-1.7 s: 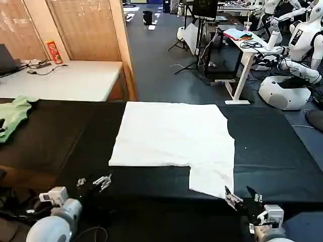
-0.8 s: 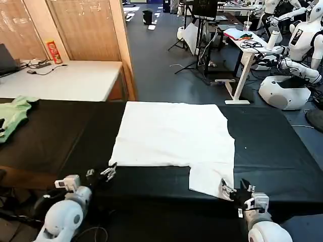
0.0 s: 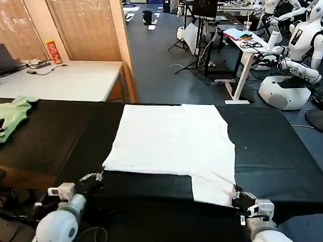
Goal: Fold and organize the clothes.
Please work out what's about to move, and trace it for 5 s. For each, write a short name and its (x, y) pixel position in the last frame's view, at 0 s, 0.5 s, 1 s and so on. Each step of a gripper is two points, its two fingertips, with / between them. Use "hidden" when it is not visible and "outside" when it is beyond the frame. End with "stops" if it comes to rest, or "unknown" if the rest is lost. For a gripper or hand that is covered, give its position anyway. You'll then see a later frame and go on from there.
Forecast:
white T-shirt: (178, 147) (175, 144) (173, 140) (171, 137) (171, 137) (172, 137) (172, 137) (171, 143) (170, 149) (168, 153) (167, 157)
robot's left gripper: (106, 167)/(106, 167) (99, 173)/(99, 173) (101, 149)/(101, 149) (97, 141)/(113, 140) (99, 143)/(115, 142) (100, 156)/(116, 156) (107, 159)/(109, 159) (104, 162)/(104, 162) (89, 177)/(107, 178) (80, 187)/(100, 189) (88, 150)/(106, 149)
robot's right gripper: (237, 184)/(237, 184) (234, 178)/(234, 178) (230, 146)/(230, 146) (215, 138)/(230, 137) (219, 148)/(236, 147) (223, 159)/(233, 158) (227, 164)/(228, 164) (231, 168)/(232, 168) (224, 185)/(242, 182) (225, 187)/(245, 185) (228, 134)/(246, 133)

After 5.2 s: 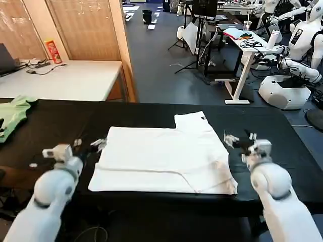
white T-shirt: (166, 158) (166, 158) (166, 158) (166, 158) (166, 158) (163, 158) (164, 164) (163, 167) (162, 168) stops
robot's left gripper: (92, 134)/(109, 134) (105, 124)/(120, 123) (106, 127)/(120, 126) (112, 126)/(117, 126) (115, 126)/(118, 126) (108, 124)/(111, 124) (105, 137)/(108, 137) (100, 153)/(104, 153) (96, 160)/(100, 161) (91, 162)/(95, 162) (84, 172)/(103, 174)
robot's right gripper: (223, 124)/(240, 123) (207, 118)/(220, 117) (201, 121)/(215, 119) (202, 123)/(212, 122) (206, 124)/(207, 124) (211, 120)/(211, 119) (219, 132)/(220, 132) (216, 153)/(217, 152) (217, 154)/(218, 154) (221, 157)/(222, 156) (214, 168)/(230, 163)

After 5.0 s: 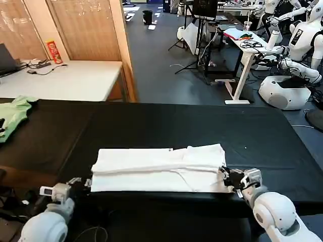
robot's left gripper: (84, 172)/(103, 174) (80, 163)/(99, 164) (94, 149)/(109, 146) (100, 152)/(105, 151) (104, 148)/(104, 148) (93, 141)/(109, 142) (86, 146)/(102, 145) (86, 147)/(101, 143) (87, 160)/(103, 158) (93, 158)/(104, 158) (100, 160)/(104, 160)
robot's right gripper: (214, 168)/(230, 163) (223, 149)/(240, 147) (213, 141)/(228, 140) (211, 144)/(223, 144) (216, 145)/(217, 145) (210, 143)/(226, 142) (211, 144)/(228, 142) (211, 147)/(227, 145) (210, 148)/(227, 146) stops

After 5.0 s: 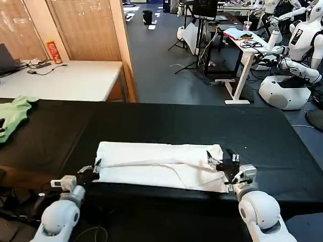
white T-shirt: (159, 166) (149, 165) (139, 165) (142, 165) (155, 166) (162, 167) stops
robot's left gripper: (100, 160)/(104, 160) (96, 161)/(96, 161) (72, 149)/(72, 149) (137, 156)/(137, 156) (183, 157)/(183, 157) (188, 157)/(205, 162) (158, 130)/(176, 137) (126, 133)/(144, 140) (125, 138)/(142, 145) (122, 141)/(139, 147) (120, 144)/(137, 150)
robot's right gripper: (208, 149)/(225, 146) (208, 149)/(225, 146) (207, 150)/(224, 147) (215, 154)/(232, 152) (218, 156)/(236, 154) (217, 154)/(234, 152) (193, 150)/(209, 145) (165, 151)/(179, 143) (191, 145)/(206, 137) (176, 149)/(191, 142) (167, 157)/(182, 148)

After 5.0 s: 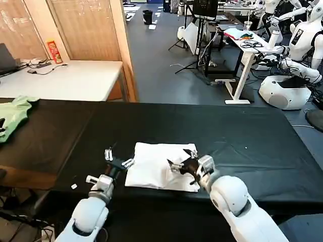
white T-shirt: (162, 167) (162, 167) (162, 167) (162, 167) (162, 167) (162, 167) (162, 167) (159, 165) (124, 156) (97, 146) (104, 147)
robot's left gripper: (120, 144)/(137, 150) (120, 146)/(137, 152) (120, 147)/(137, 153) (117, 147)/(135, 153) (113, 147)/(130, 151) (127, 160)/(141, 158) (133, 160)/(145, 156) (139, 158)/(139, 158) (107, 146)/(107, 146) (75, 127)/(75, 127) (135, 144)/(153, 149)
robot's right gripper: (167, 157)/(182, 148) (167, 165)/(177, 158) (173, 164)/(175, 162) (175, 179)/(190, 167) (190, 187)/(208, 178) (203, 168)/(222, 164) (205, 165)/(224, 161) (202, 165)/(221, 161) (202, 166)/(220, 162) (199, 167)/(217, 163) (198, 174)/(216, 170)

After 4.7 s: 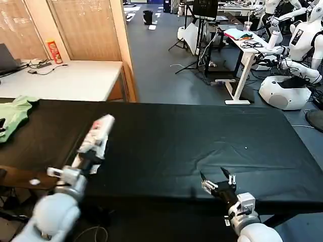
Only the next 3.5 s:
white T-shirt: (94, 144) (111, 149) (127, 155) (144, 161) (151, 160) (157, 158) stops
robot's left gripper: (99, 136)/(99, 136) (153, 143)/(171, 149) (145, 139)/(163, 146) (133, 141)/(152, 147) (118, 144)/(137, 149) (106, 150)/(125, 152) (100, 169)/(120, 170) (87, 193)/(108, 193)
robot's right gripper: (202, 169)/(220, 165) (192, 176)/(209, 171) (179, 167)/(195, 165) (172, 164)/(176, 164) (178, 159)/(192, 157) (190, 154)/(207, 148) (211, 172)/(232, 169) (220, 203)/(242, 203)

